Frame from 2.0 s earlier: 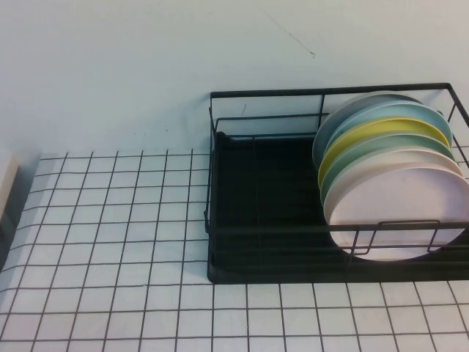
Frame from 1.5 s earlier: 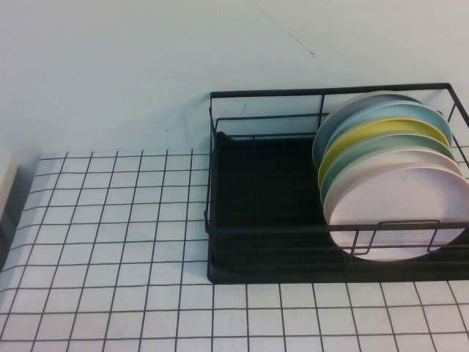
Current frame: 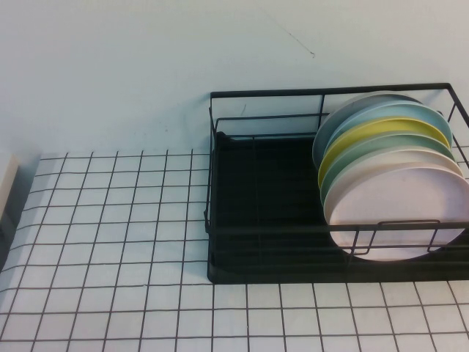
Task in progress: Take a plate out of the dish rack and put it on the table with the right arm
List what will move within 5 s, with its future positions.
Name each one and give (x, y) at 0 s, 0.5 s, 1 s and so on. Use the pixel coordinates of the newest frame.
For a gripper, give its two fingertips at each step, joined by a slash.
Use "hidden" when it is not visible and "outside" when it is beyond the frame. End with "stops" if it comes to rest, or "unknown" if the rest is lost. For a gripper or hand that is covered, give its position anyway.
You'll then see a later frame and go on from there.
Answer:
pale pink plate: (400, 213) (400, 213) (400, 213) (400, 213) (400, 213) (399, 209) (395, 157) (397, 118) (412, 333) (404, 330) (402, 333)
right gripper: outside outside outside (449, 197)/(455, 172) (445, 193)/(451, 170) (438, 188)/(445, 171) (435, 178)/(442, 170) outside outside (456, 326)/(461, 335) (454, 329)/(460, 339)

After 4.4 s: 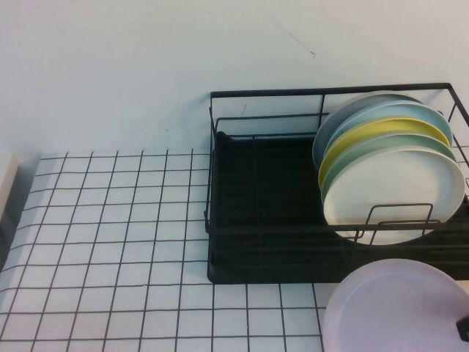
pale pink plate: (405, 329) (403, 332) (401, 335) stops
right gripper: (457, 325)/(462, 334) (455, 329)/(460, 338) (453, 332)/(459, 342) (438, 335)/(446, 346) (423, 337)/(432, 348) outside outside outside outside outside outside

